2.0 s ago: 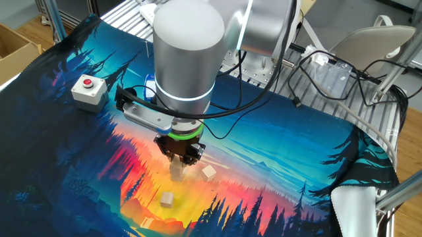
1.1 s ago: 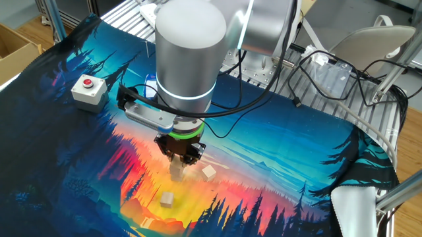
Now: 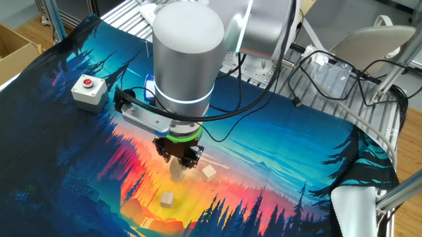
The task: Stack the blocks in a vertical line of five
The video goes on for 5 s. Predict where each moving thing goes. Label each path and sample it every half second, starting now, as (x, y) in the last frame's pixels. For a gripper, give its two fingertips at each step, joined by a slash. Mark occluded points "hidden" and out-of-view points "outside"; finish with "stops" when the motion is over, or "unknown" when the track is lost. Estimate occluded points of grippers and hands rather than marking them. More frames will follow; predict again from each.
small wooden cube: (167, 199) (167, 199) (167, 199) (167, 199) (167, 199) (167, 199) (167, 199) hidden hidden hidden (165, 191)
gripper: (183, 167)/(170, 161) (180, 175)/(167, 169) (178, 187)/(164, 180) (173, 199)/(159, 192) (174, 200)/(160, 194) (173, 201)/(159, 196) (173, 204)/(159, 199) (171, 205)/(159, 200) (169, 204)/(160, 201) (168, 198)/(159, 194) (167, 187)/(158, 184)

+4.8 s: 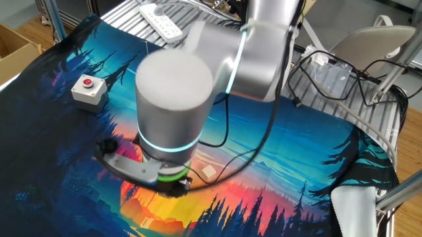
small wooden cube: (165, 191) hidden hidden (172, 164) (174, 162) (176, 162) (175, 161) stops
gripper: (168, 193)/(158, 189) (168, 183)/(158, 179) (173, 174)/(163, 169) (176, 168)/(167, 163) (179, 165)/(169, 161) stops

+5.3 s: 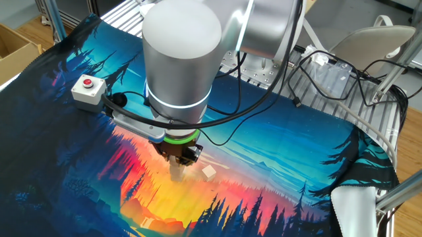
gripper: (179, 163)/(170, 159) (179, 164)/(169, 159) (186, 164)/(165, 154) (195, 159)/(175, 150) (207, 156)/(193, 149) (213, 156)/(200, 149) (214, 158)/(202, 149) (214, 162)/(203, 153) (214, 168)/(204, 158) (213, 172)/(204, 161) (214, 175)/(203, 161)

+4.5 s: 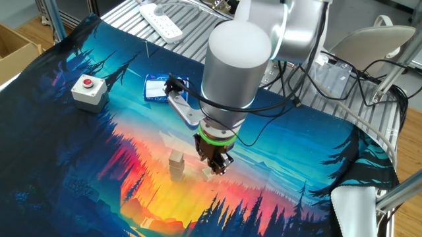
small wooden cube: (209, 173) (209, 173) (209, 173) (208, 173) (208, 172) (208, 171) (207, 164) (207, 156) (205, 148) (200, 144) (195, 141)
gripper: (213, 171)/(204, 160) (215, 175)/(202, 160) (213, 174)/(204, 164) (213, 175)/(205, 165) (213, 176)/(204, 166) (212, 173)/(206, 167) (212, 166)/(206, 159) (211, 156)/(204, 149) (211, 147)/(203, 141) (207, 141)/(198, 136) (200, 139)/(191, 135)

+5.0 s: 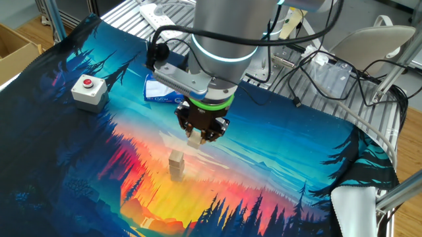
small wooden cube: (195, 141) (187, 143) (179, 145) (176, 147) (176, 148) (176, 149) stops
gripper: (202, 139)/(193, 135) (192, 141)/(183, 137) (182, 145)/(172, 141) (182, 148)/(172, 144) (182, 148)/(172, 145) (182, 150)/(172, 146) stops

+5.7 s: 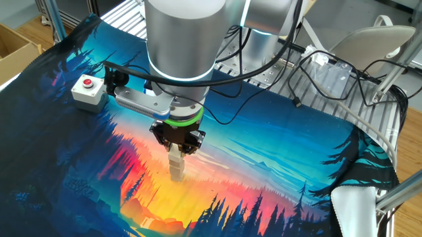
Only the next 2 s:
gripper: (181, 153)/(171, 149) (182, 153)/(171, 149) (184, 154)/(168, 147) (188, 153)/(166, 143) (186, 151)/(165, 141)

